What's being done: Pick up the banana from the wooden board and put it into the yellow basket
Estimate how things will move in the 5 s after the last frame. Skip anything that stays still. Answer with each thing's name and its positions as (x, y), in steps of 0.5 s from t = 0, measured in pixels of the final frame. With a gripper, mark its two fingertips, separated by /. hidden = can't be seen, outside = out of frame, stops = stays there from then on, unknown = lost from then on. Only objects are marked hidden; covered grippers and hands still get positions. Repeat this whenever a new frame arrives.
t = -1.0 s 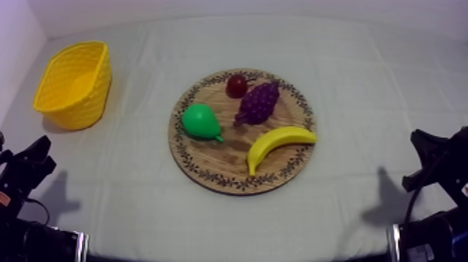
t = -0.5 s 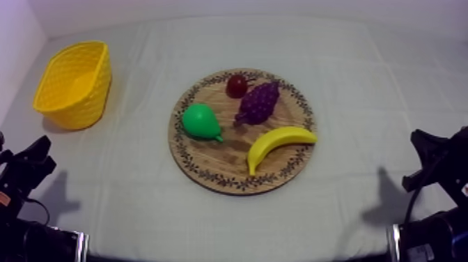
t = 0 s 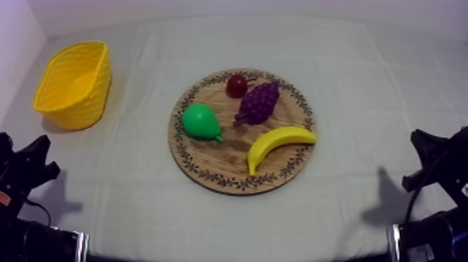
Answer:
robot's left gripper: (48, 140)/(48, 140) (43, 139)/(44, 138) (26, 56)/(27, 56) (151, 7)/(151, 8) (227, 107)/(227, 107) (225, 119)/(225, 119) (205, 112)/(230, 131) (213, 111)/(238, 131) (235, 121)/(258, 142) (253, 128)/(273, 149) (258, 126)/(277, 144)

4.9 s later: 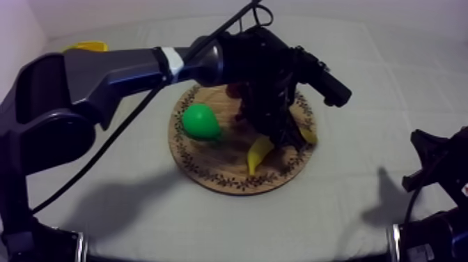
yellow toy banana: (276, 140) (280, 137) (262, 95) (181, 59) (58, 28) (63, 49) (68, 69) (73, 83) (77, 86) stops
robot's left gripper: (259, 126)/(278, 145) (265, 132)/(279, 146) (265, 111)/(280, 125) (163, 37)/(182, 43) (53, 32)/(69, 31) (45, 54)/(60, 52) (65, 80)/(79, 78) (68, 90)/(84, 88) (70, 83)/(85, 82) (67, 62)/(67, 62) (44, 106)/(44, 106)

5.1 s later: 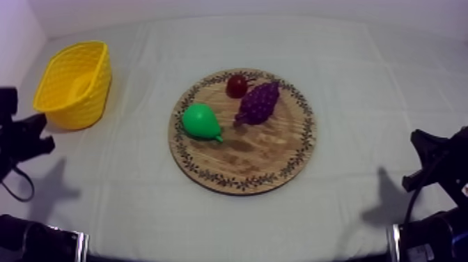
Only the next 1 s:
robot's left gripper: (44, 118)/(44, 118) (49, 140)/(49, 140) (49, 140)/(50, 140)

